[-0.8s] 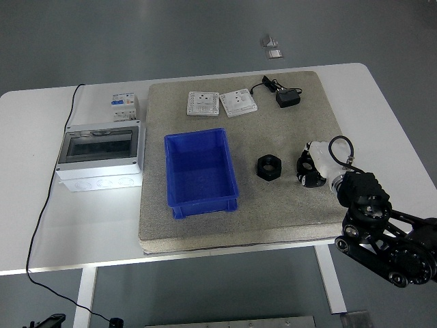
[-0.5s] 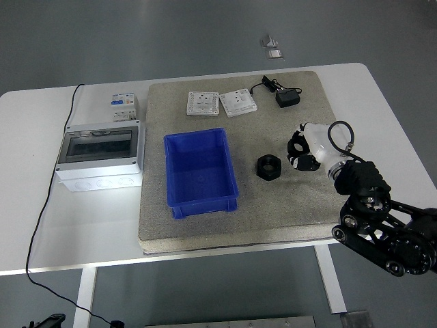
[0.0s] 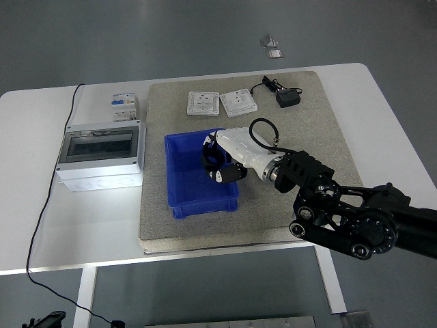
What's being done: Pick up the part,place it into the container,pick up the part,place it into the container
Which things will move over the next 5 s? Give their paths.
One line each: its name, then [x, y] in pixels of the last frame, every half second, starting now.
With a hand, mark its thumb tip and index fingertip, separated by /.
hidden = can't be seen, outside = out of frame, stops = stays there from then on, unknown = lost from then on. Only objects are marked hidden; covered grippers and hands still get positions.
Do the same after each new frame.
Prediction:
black hex nut: [212, 159] [206, 177] [203, 184] [203, 184] [203, 186] [203, 187] [203, 185] [203, 184] [202, 182] stops
larger black hex nut: hidden [269, 167] [269, 167] [269, 167] [269, 169] [267, 156] [229, 146] [203, 160] [212, 177] [219, 183] [219, 183]
white and black five-fingered robot hand: [209, 174]/[204, 146] [220, 160]/[213, 124] [243, 163]/[243, 122] [258, 175]/[264, 133] [262, 181]/[267, 147] [262, 168]/[265, 141] [228, 161]/[224, 130] [204, 175]/[196, 143] [204, 181]/[194, 151] [226, 148]/[217, 123] [284, 133]/[284, 116]

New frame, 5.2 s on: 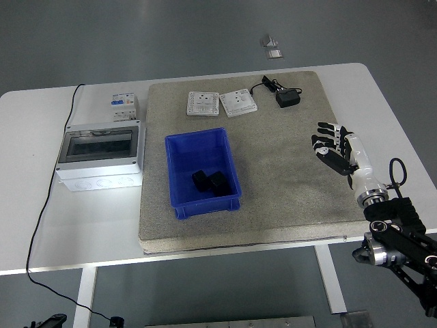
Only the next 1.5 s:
white and black five-fingered robot hand: [313, 137]/[318, 124] [318, 124]/[324, 116] [327, 113]/[329, 107] [340, 113]/[338, 106]

